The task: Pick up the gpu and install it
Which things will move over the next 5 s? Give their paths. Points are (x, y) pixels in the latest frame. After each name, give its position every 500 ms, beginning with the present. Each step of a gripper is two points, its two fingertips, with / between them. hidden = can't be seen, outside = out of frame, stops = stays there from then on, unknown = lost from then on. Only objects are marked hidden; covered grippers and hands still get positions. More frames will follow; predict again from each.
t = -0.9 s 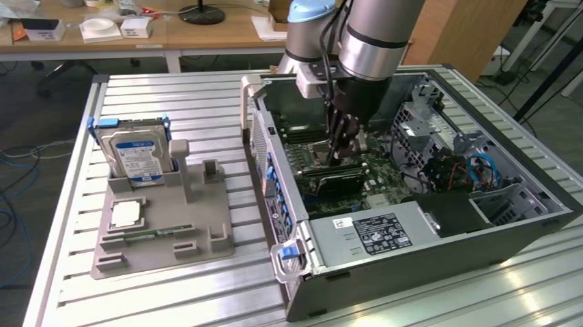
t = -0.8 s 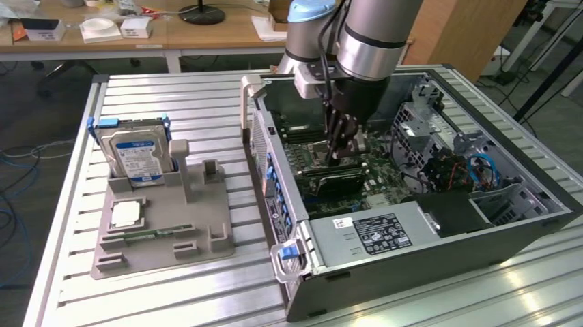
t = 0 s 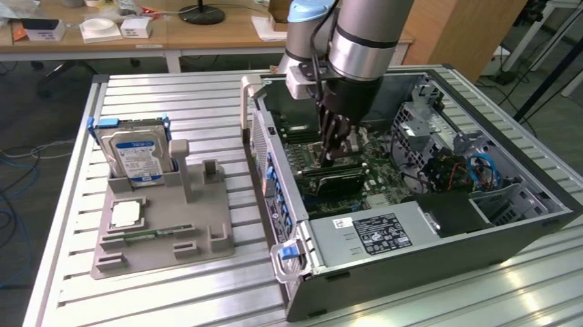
gripper: (325, 165)/(325, 165) (321, 165)/(321, 165) (318, 164)/(318, 165) (315, 164)/(315, 164) (310, 163)/(310, 163) (306, 163)/(306, 163) (303, 164)/(303, 164) (299, 164)/(299, 164) (295, 165)/(295, 165) (292, 165)/(292, 165) (290, 166)/(290, 166)

